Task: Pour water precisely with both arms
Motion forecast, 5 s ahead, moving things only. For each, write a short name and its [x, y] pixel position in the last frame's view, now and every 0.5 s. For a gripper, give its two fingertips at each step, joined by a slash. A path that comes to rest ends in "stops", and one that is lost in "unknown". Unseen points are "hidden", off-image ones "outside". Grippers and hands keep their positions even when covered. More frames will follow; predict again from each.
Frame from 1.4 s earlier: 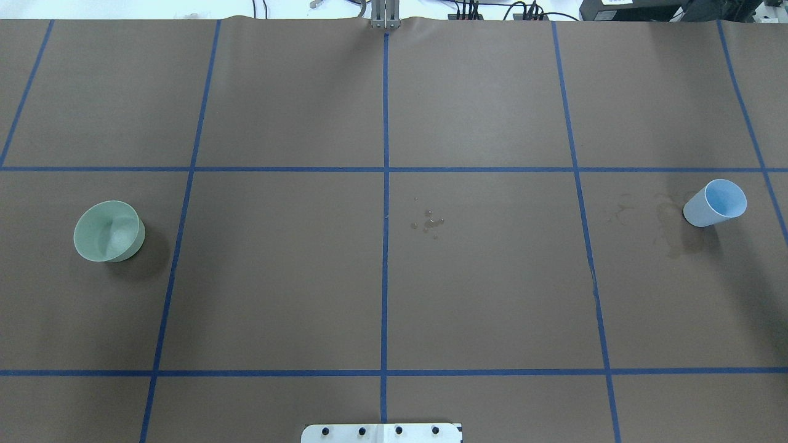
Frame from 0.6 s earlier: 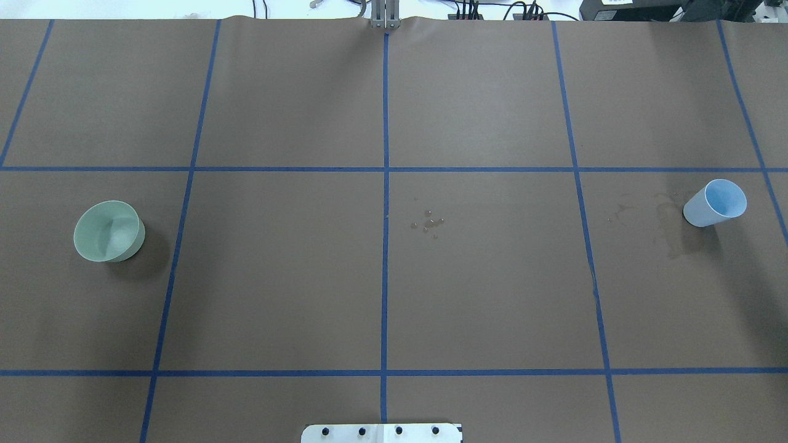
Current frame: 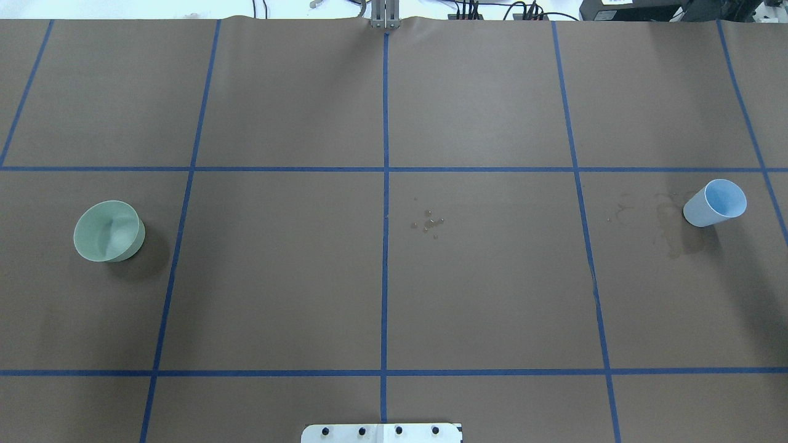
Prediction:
pale green bowl: [110, 231] [110, 231] [110, 231] [110, 231] [110, 231] [110, 231] [142, 218] [225, 207] [326, 207] [383, 227] [386, 232]
robot's left gripper: outside outside outside/[35, 210] [32, 226]/[78, 223] [59, 234]/[102, 232] [71, 235]/[111, 234] [105, 227]/[116, 226] [219, 201]/[220, 201] [337, 221]/[338, 221] [351, 235]/[352, 234] [354, 240]/[356, 239]

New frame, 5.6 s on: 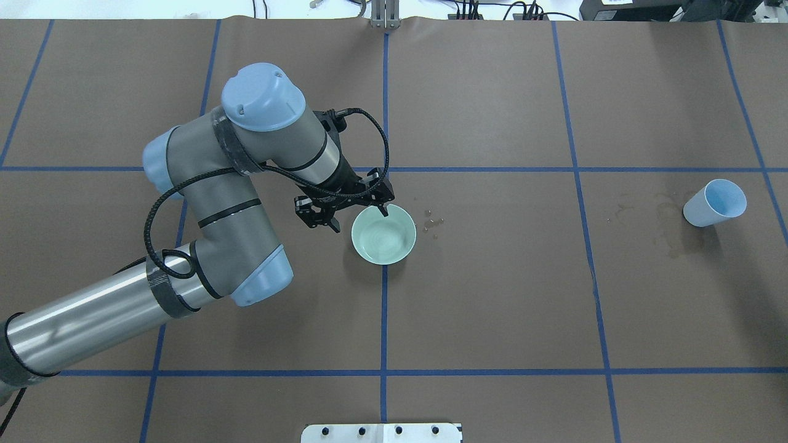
light blue cup: [715, 203] [715, 203] [715, 203] [715, 203] [715, 203] [715, 203] [715, 203] [715, 203] [714, 202] [707, 199] [672, 181]
robot's left gripper: [339, 228]/[381, 214] [328, 223]/[372, 209] [326, 223]/[370, 208] [323, 224]/[367, 209] [323, 225]/[366, 210] [323, 225]/[366, 210] [322, 224]/[366, 209] [322, 223]/[365, 208] [319, 218]/[363, 203] [318, 214]/[361, 199] [257, 201]/[300, 185]
robot's right gripper: outside outside outside outside [757, 234]/[783, 205] [736, 235]/[764, 208] [722, 234]/[751, 210] [712, 224]/[741, 201] [702, 219]/[731, 195] [697, 213]/[719, 195] [662, 192]/[682, 178]

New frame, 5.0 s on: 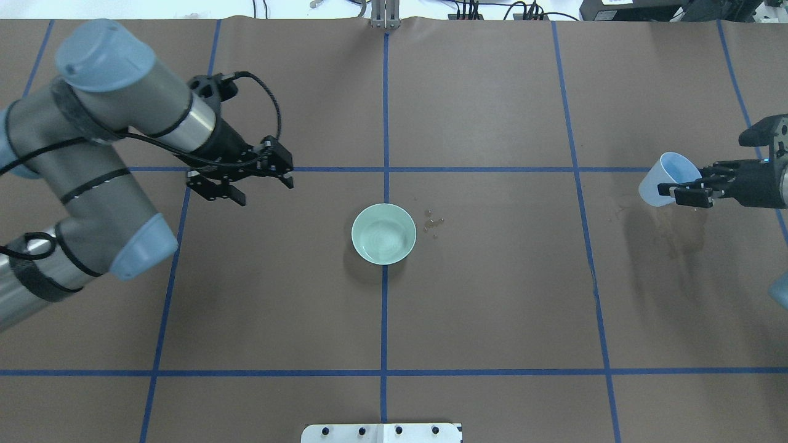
light blue cup: [670, 180] [606, 163] [542, 173] [493, 187] hidden hidden [428, 214] [429, 215] [433, 216] [431, 215] [462, 197]
robot's left gripper: [249, 200]/[292, 185] [159, 190]/[202, 178] [129, 182]/[171, 173] stops
robot's right gripper: [659, 190]/[680, 176] [592, 169]/[617, 158] [497, 194]/[527, 180] [469, 218]/[493, 192] [443, 214]/[457, 181] [419, 226]/[428, 191] [419, 234]/[421, 198] [426, 235]/[425, 198] [434, 237]/[431, 200] [434, 235]/[433, 197] [430, 223]/[443, 187]

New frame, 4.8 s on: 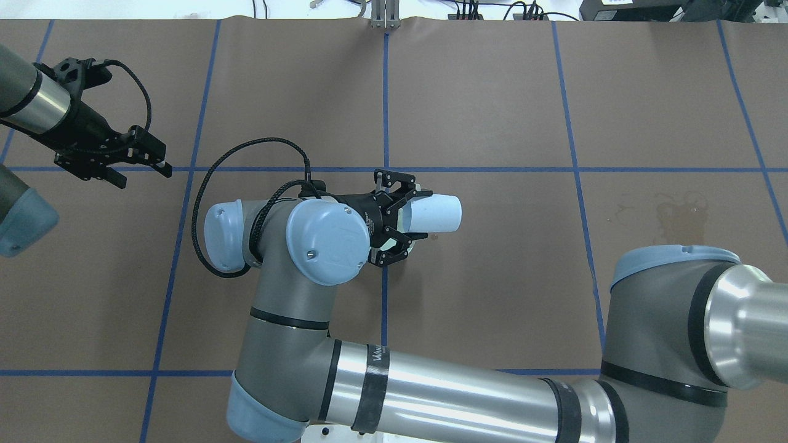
light blue cup: [430, 214] [494, 180] [558, 146] [610, 136] [656, 145] [704, 169] [738, 193] [741, 207] [744, 221] [746, 230] [746, 233]
robot's right gripper: [425, 233]/[429, 195] [450, 206]/[475, 174] [539, 157]/[575, 140] [589, 132]/[629, 126] [636, 148]/[673, 148] [688, 168]/[724, 170] [721, 196]/[756, 199] [728, 219]/[762, 221] [729, 228]/[762, 229] [727, 231]/[766, 233] [726, 232]/[772, 233]

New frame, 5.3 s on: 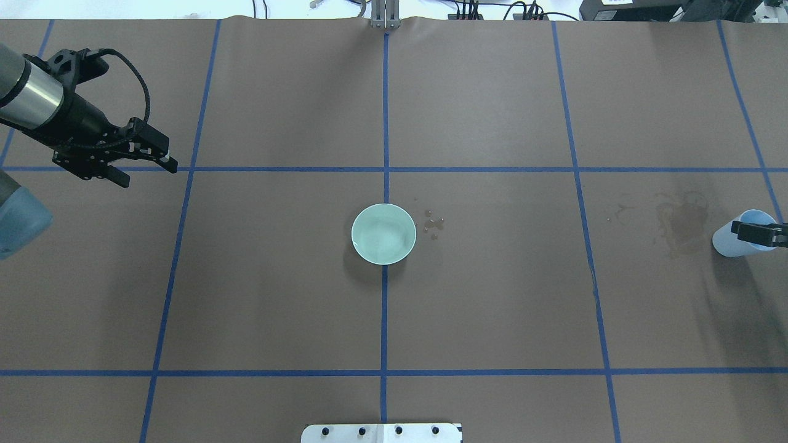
pale green bowl: [384, 234] [384, 234] [384, 234] [384, 234] [384, 234] [384, 234] [377, 230] [339, 215] [302, 199] [232, 193] [120, 205]
robot's left gripper: [130, 182]/[174, 169] [130, 183]/[174, 171] [141, 180]/[185, 169] [240, 190]/[284, 180] [308, 218]/[352, 210] [323, 231]/[361, 225] [336, 234]/[351, 231] [345, 226]/[346, 225] [317, 195]/[319, 194] [197, 195]/[198, 195] [69, 205]/[70, 205]
robot's right gripper: [735, 227]/[781, 229] [767, 214]/outside [775, 171]/outside outside outside outside outside stops

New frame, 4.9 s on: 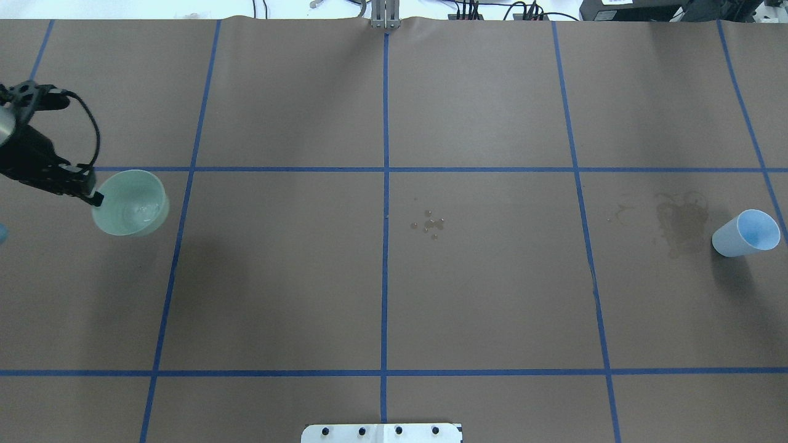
pale green bowl: [129, 203] [85, 214] [57, 222] stops
robot's left gripper: [92, 202]/[93, 202] [25, 213]/[26, 214] [24, 215]/[26, 215] outside/[29, 199] outside outside outside outside stops

